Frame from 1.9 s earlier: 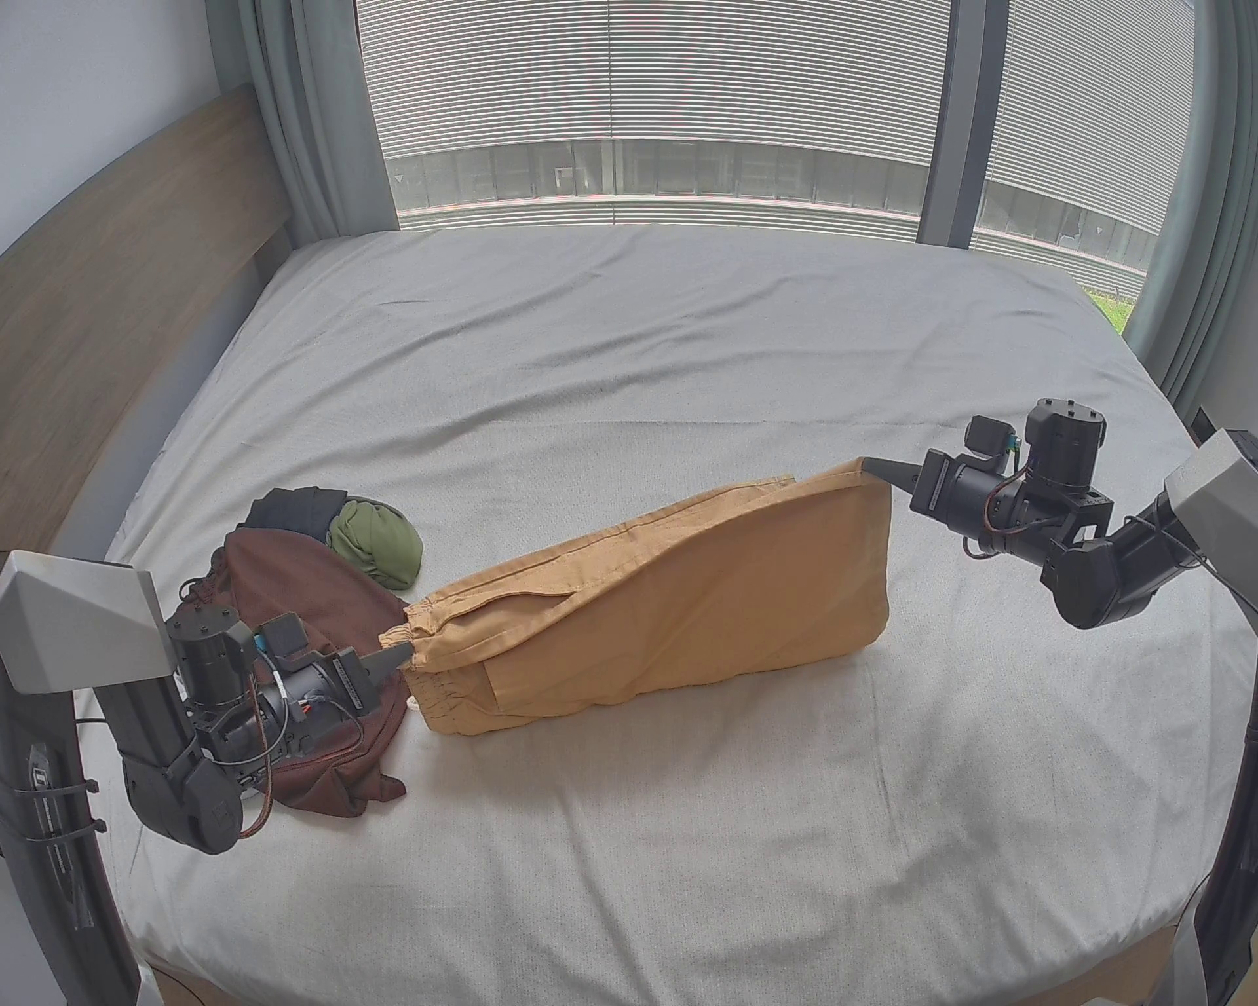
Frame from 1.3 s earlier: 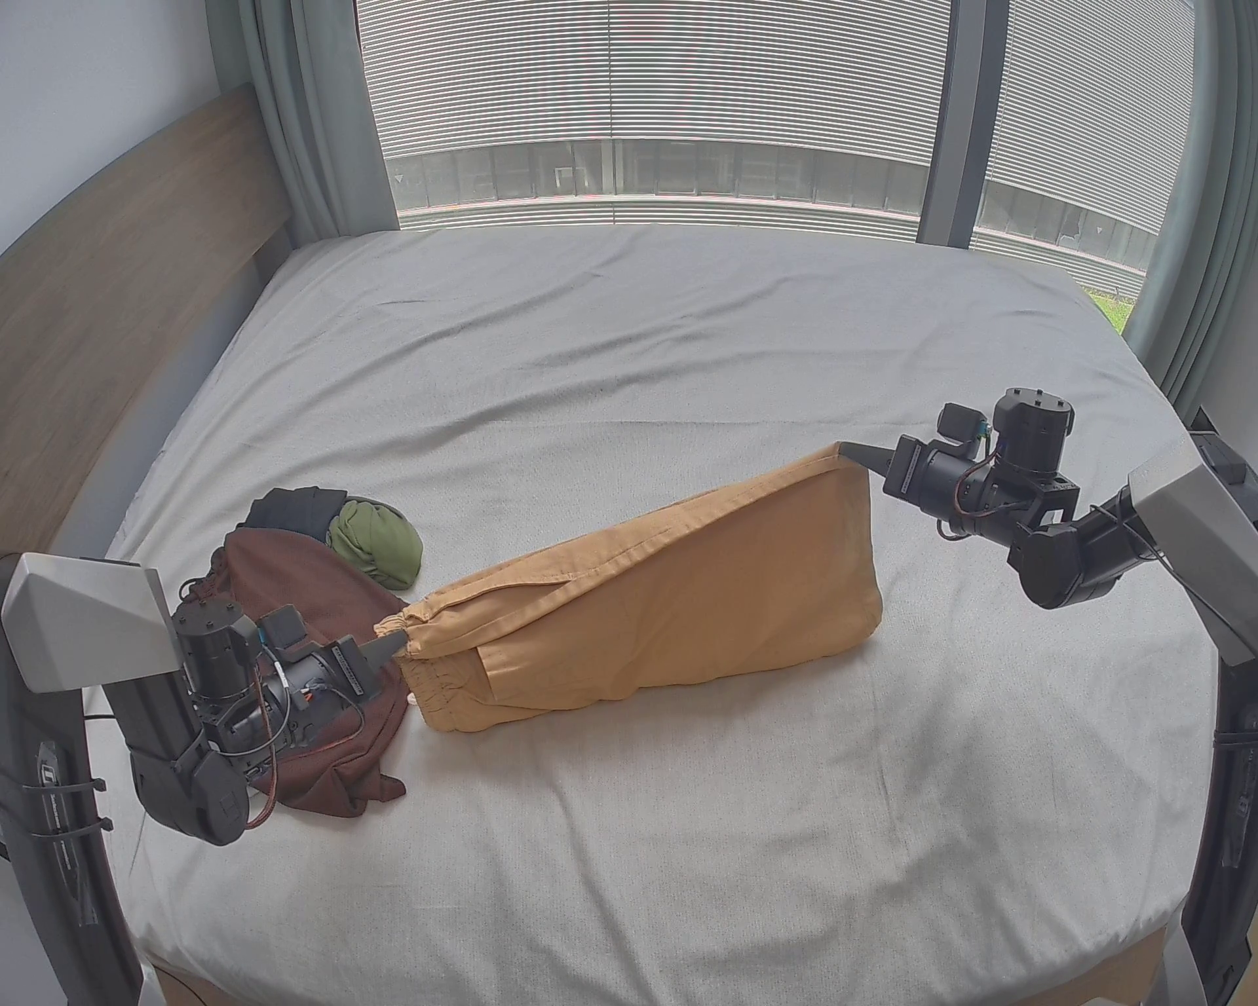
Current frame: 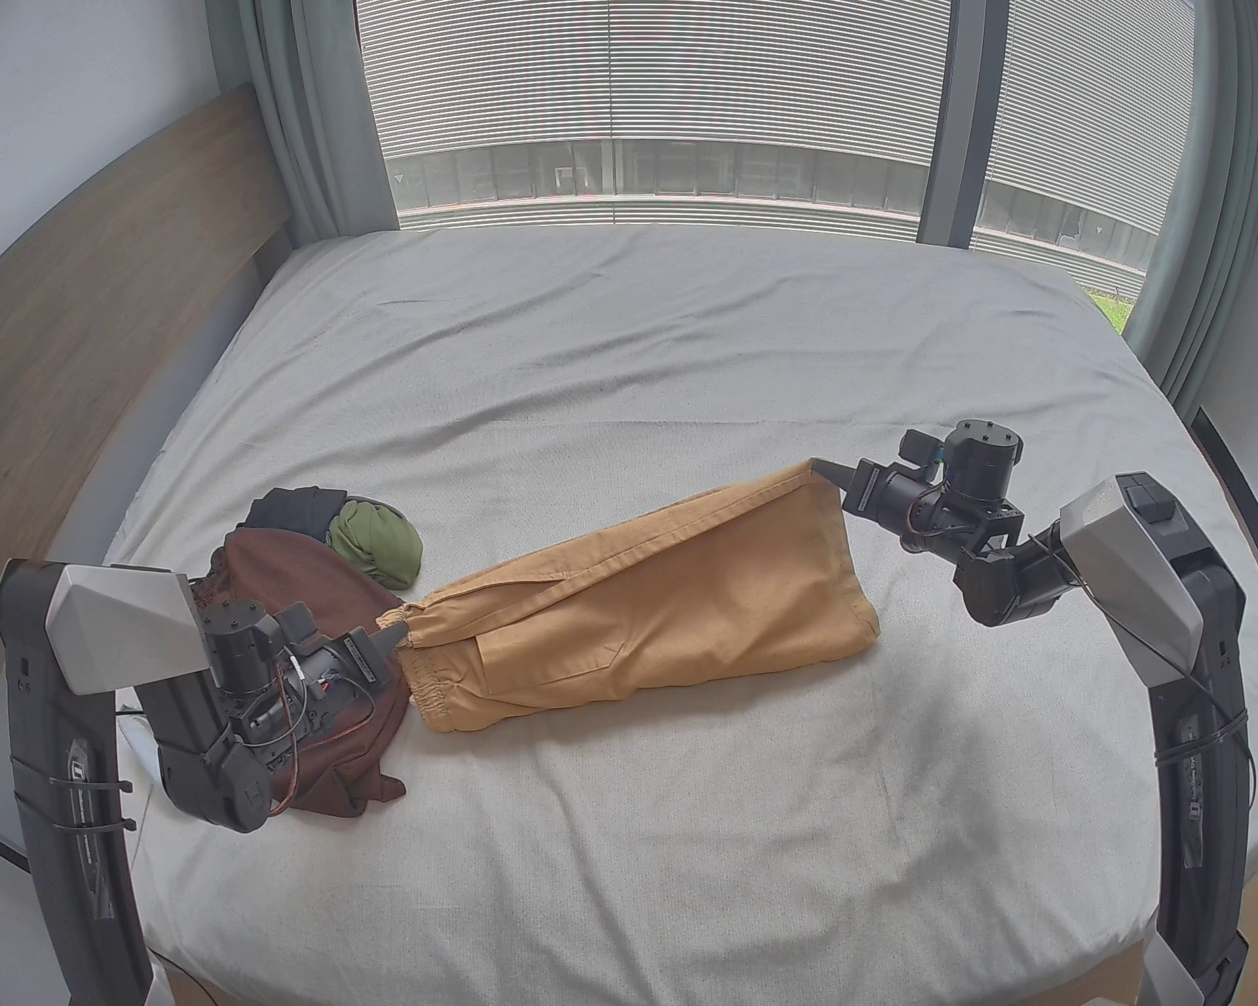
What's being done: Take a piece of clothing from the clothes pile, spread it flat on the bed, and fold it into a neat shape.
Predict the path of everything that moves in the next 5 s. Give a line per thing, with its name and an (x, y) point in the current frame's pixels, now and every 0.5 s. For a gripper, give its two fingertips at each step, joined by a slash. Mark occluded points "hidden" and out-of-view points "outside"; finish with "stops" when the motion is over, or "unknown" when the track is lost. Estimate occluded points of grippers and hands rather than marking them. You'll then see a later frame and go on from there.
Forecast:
robot's left gripper: (395, 626)/(399, 624) (398, 625)/(402, 623) (373, 629)/(424, 604) (370, 627)/(422, 601) (400, 634)/(456, 613) (418, 650)/(477, 634) stops
robot's right gripper: (820, 461)/(822, 462) (817, 463)/(820, 463) (799, 430)/(848, 446) (812, 481)/(862, 499) (803, 580)/(855, 594) (791, 635)/(844, 648) (783, 659)/(836, 671) (768, 634)/(818, 655) (749, 607)/(795, 632) (746, 604)/(791, 628) (766, 622)/(769, 624)

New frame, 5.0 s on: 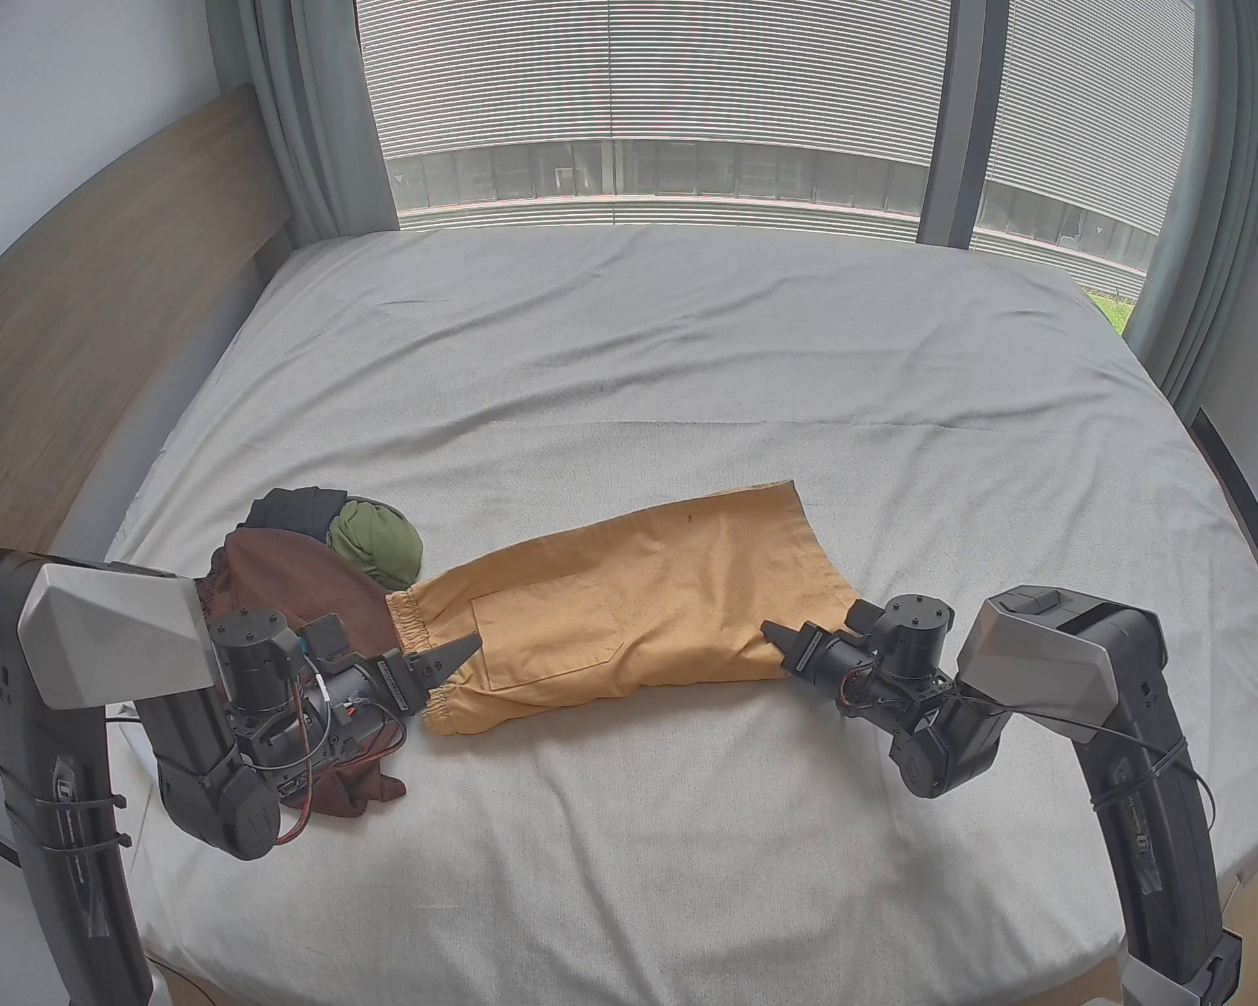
tan shorts: (651, 611) (655, 629) (678, 664) (716, 709) (732, 729) stops
robot's left gripper: (416, 654)/(475, 638) (410, 648)/(468, 631) (408, 643)/(466, 626) (410, 645)/(469, 627) (413, 647)/(471, 630) (413, 647)/(472, 630) (418, 653)/(477, 637) (439, 665)/(498, 650) (491, 657)/(548, 638) (506, 663)/(563, 646) (505, 664)/(562, 646)
robot's right gripper: (766, 622)/(769, 624) (777, 637)/(780, 639) (808, 693)/(812, 694) (861, 758)/(865, 759) (872, 778)/(876, 779) (848, 791)/(906, 795) (814, 863)/(880, 855) (760, 823)/(827, 806) (753, 776)/(819, 762) stops

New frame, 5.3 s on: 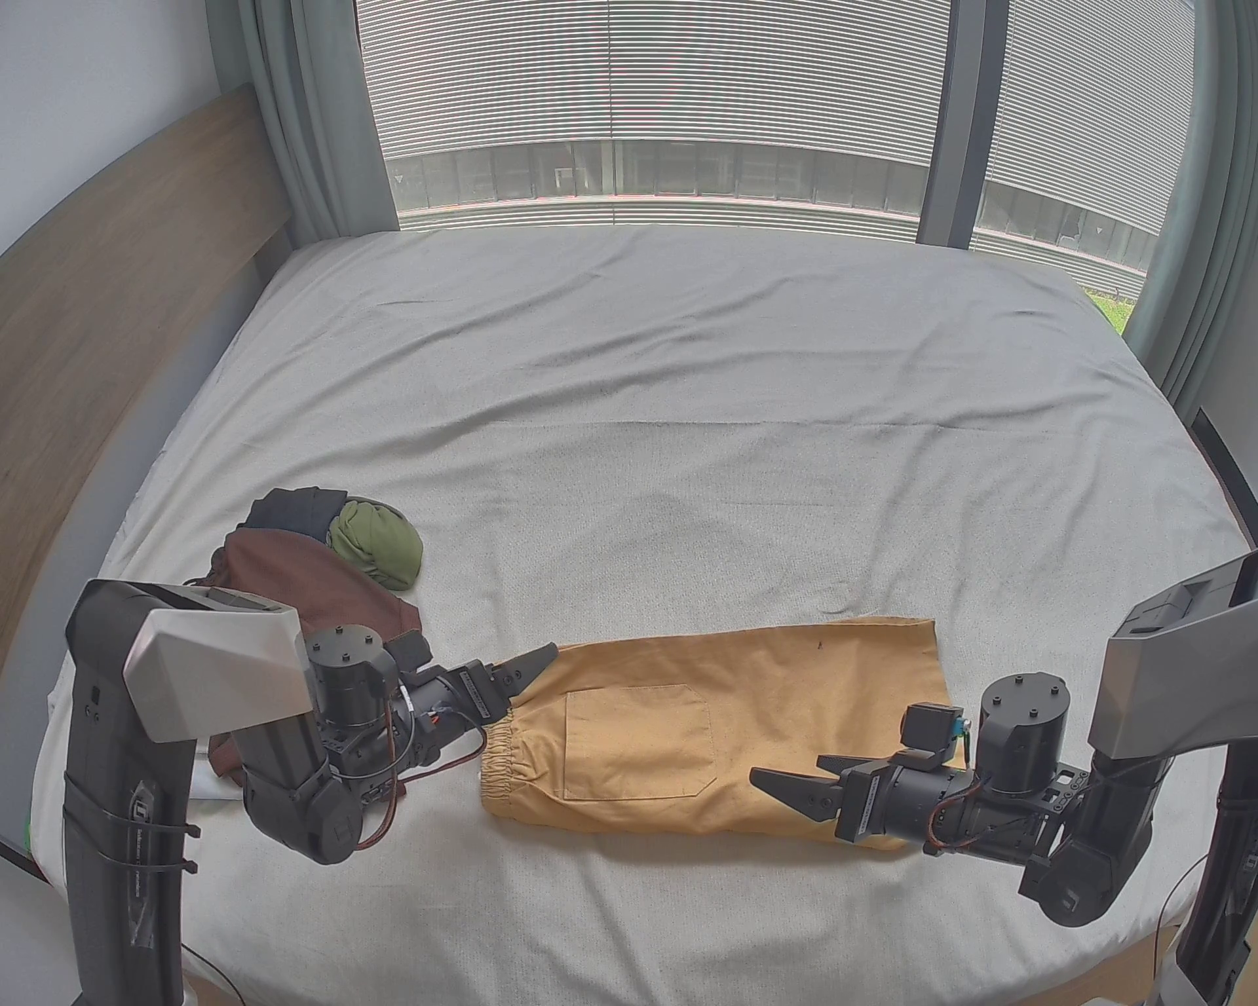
tan shorts: (733, 731) (733, 731) (733, 731) (733, 731) (733, 731) (729, 730) (710, 728) (690, 726) (666, 724) (640, 723) (654, 723)
robot's left gripper: (492, 668)/(550, 649) (461, 706)/(521, 686) (474, 747)/(535, 729) (493, 758)/(555, 741) (518, 751)/(578, 732) (526, 748)/(582, 730) (539, 738)/(546, 736) (486, 708)/(493, 705) (432, 694)/(438, 691) (421, 696)/(427, 692) (475, 684)/(481, 681)

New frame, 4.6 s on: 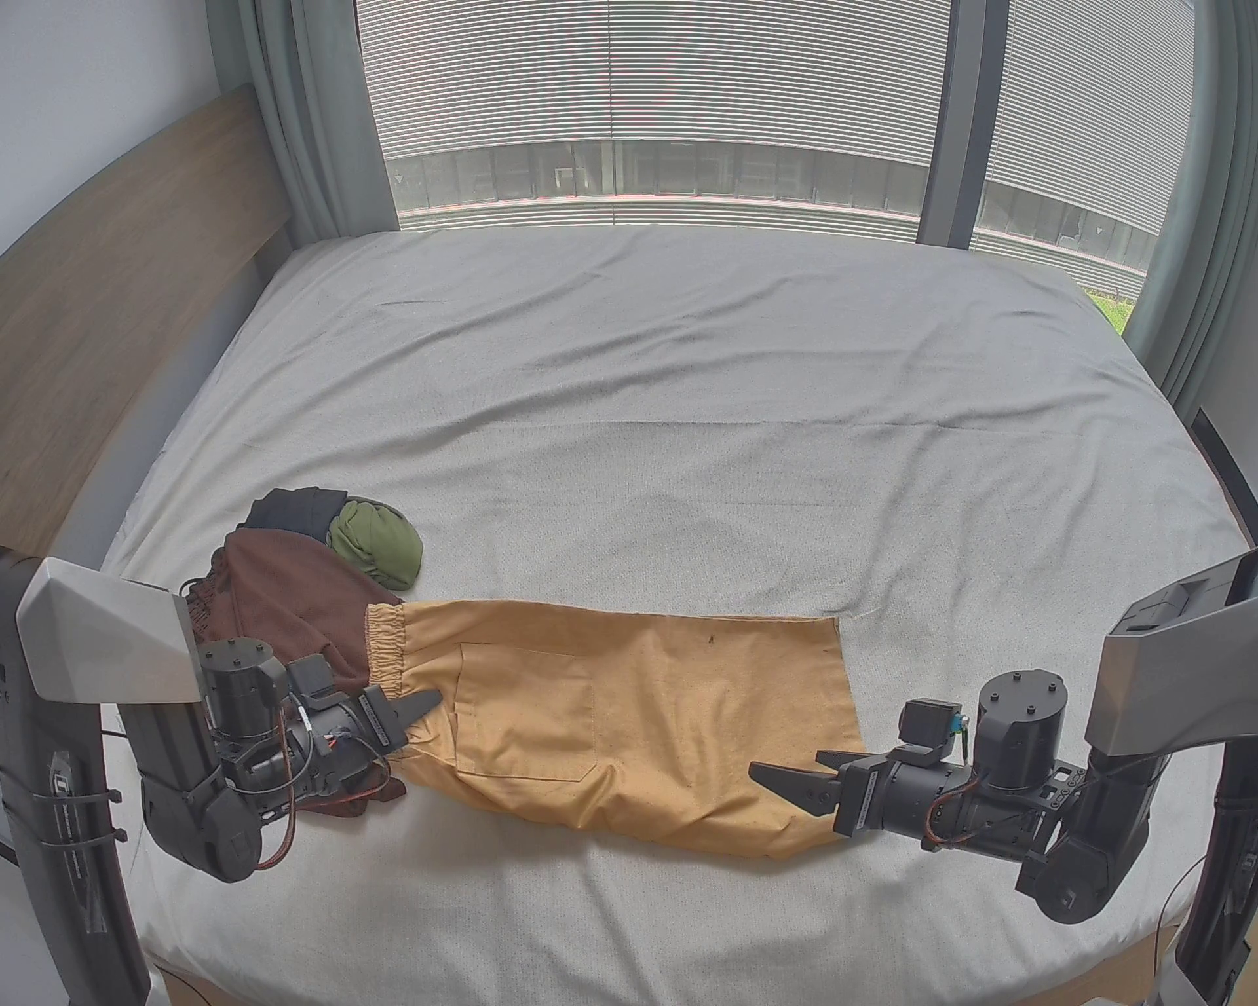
tan shorts: (635, 723) (658, 723) (686, 721) (711, 721) (731, 723) (748, 725) (751, 729) stops
robot's left gripper: (430, 696)/(436, 693) (490, 679)/(497, 677) (556, 674)/(564, 672) (642, 671)/(650, 670) (716, 681)/(724, 680) (747, 692)/(755, 691) (761, 705)/(769, 703) (762, 702)/(837, 690) (722, 698)/(798, 685) (592, 647)/(662, 627) (433, 618)/(492, 612)
robot's right gripper: (755, 762)/(820, 750) (765, 748)/(829, 738) (788, 719)/(850, 713) (821, 682)/(880, 682) (847, 657)/(902, 661) (864, 639)/(916, 647) (874, 627)/(925, 637) (873, 628)/(924, 638) (870, 636)/(921, 645) (856, 651)/(908, 658) (839, 670)/(894, 673)

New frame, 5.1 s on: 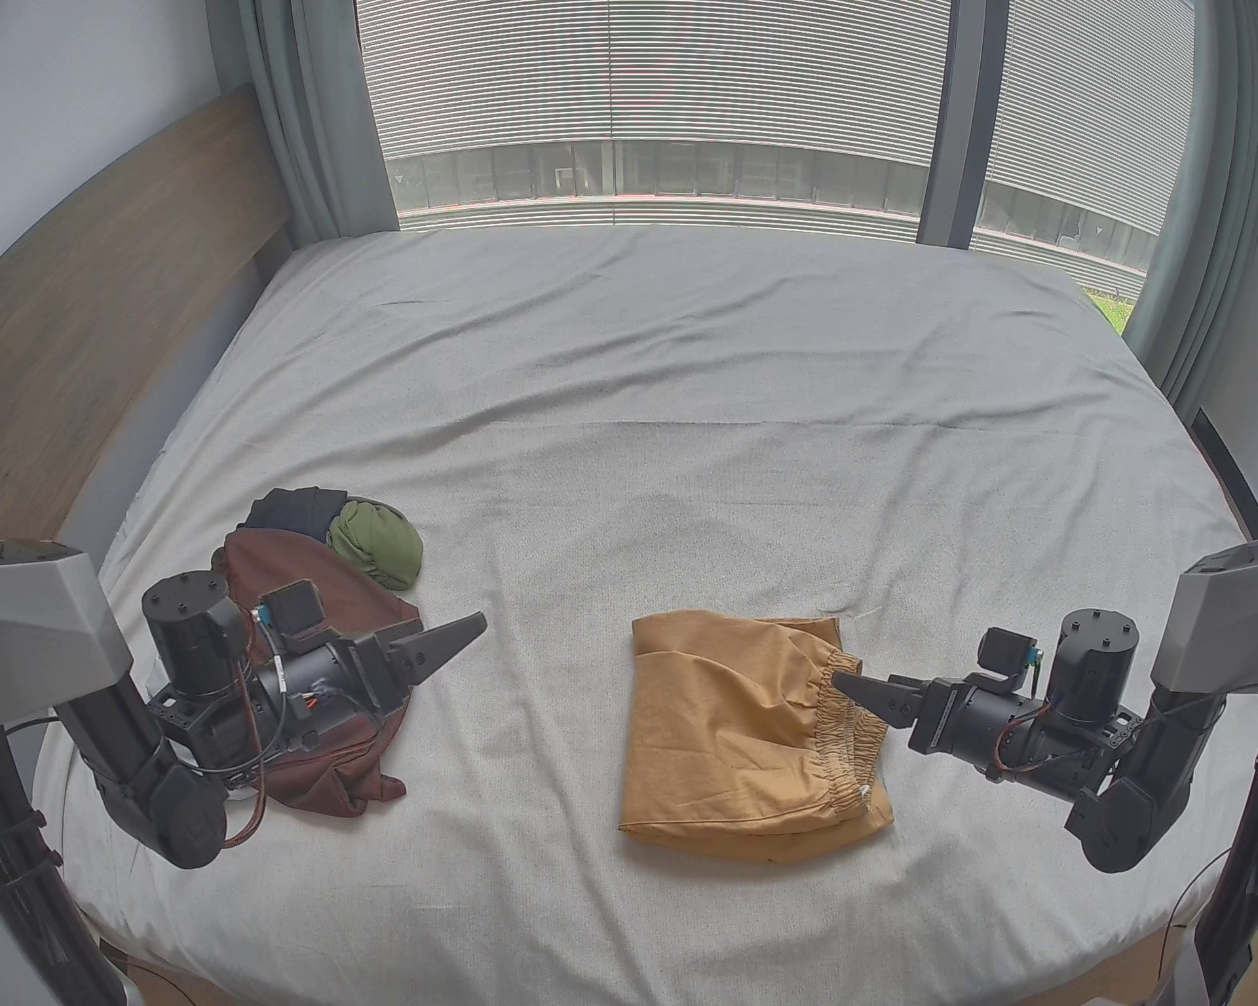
tan shorts: (751, 735) (751, 735) (751, 735) (751, 735) (749, 735) (749, 735) (749, 735) (748, 735) (741, 734) (729, 712) (721, 682)
robot's left gripper: (421, 621)/(481, 619) (367, 649)/(441, 706) (364, 684)/(436, 740) (369, 695)/(440, 749) (372, 696)/(444, 752) (372, 696)/(444, 752) (373, 698)/(444, 753) (372, 696)/(443, 752) (374, 701)/(444, 756) stops
robot's right gripper: (838, 671)/(893, 674) (834, 698)/(889, 701) (844, 744)/(901, 749) (843, 778)/(900, 783) (814, 782)/(872, 794) (781, 768)/(838, 785) (781, 760)/(837, 779) (780, 764)/(829, 780) (786, 774)/(799, 778) (774, 711)/(787, 715) (762, 660)/(772, 663)

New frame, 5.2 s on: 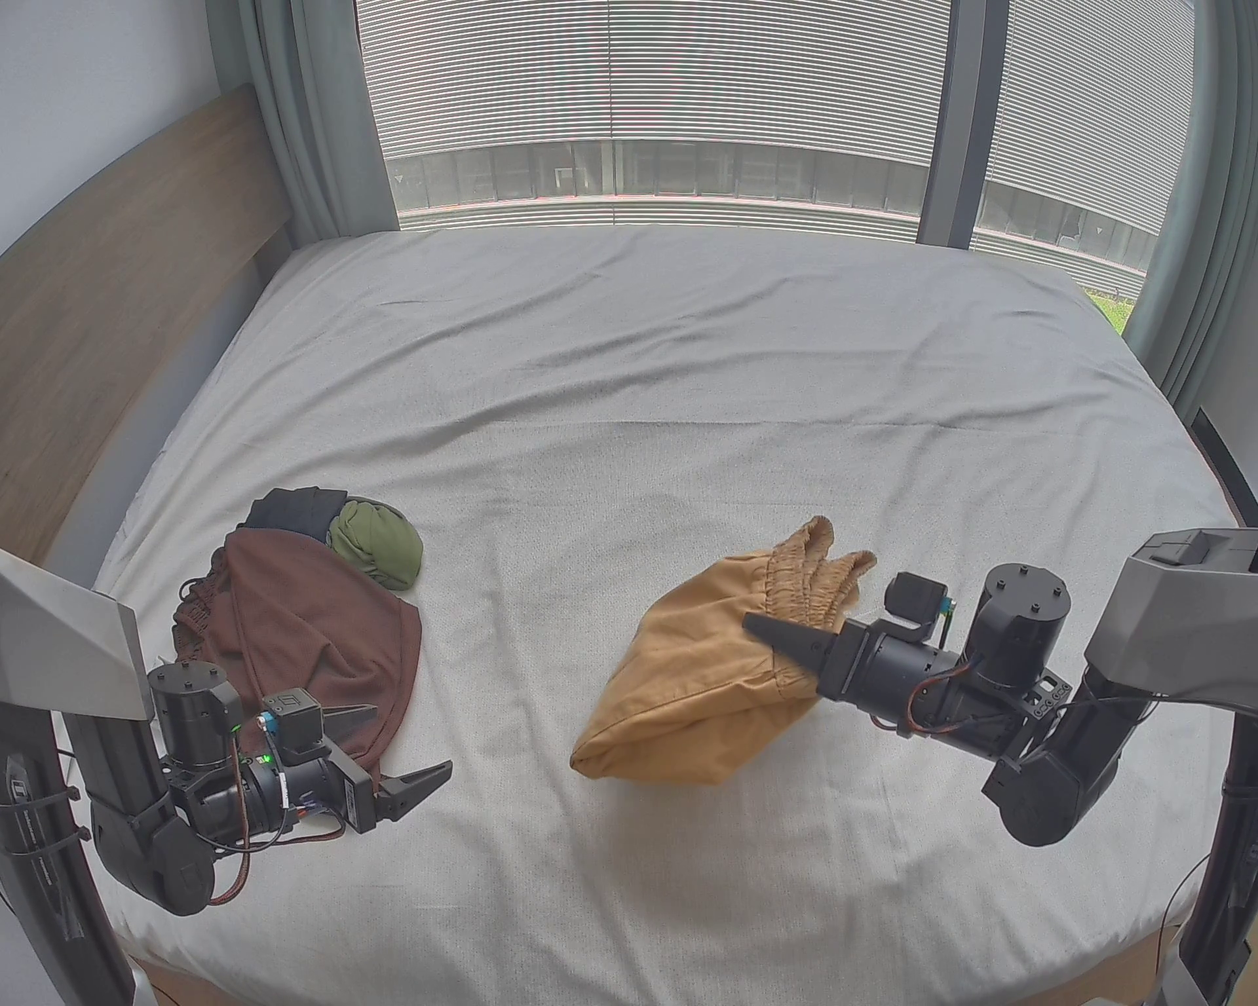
tan shorts: (715, 664) (692, 576) (671, 547) (650, 518) (638, 527) (644, 578) (658, 582) (670, 584) stops
robot's right gripper: (750, 616)/(760, 619) (724, 520)/(734, 524) (703, 483)/(712, 488) (683, 445)/(693, 450) (639, 494)/(650, 497) (699, 570)/(710, 571) (713, 584)/(724, 585) (743, 575)/(795, 575) (753, 504)/(807, 506) (691, 550)/(747, 546) (691, 589)/(748, 586)

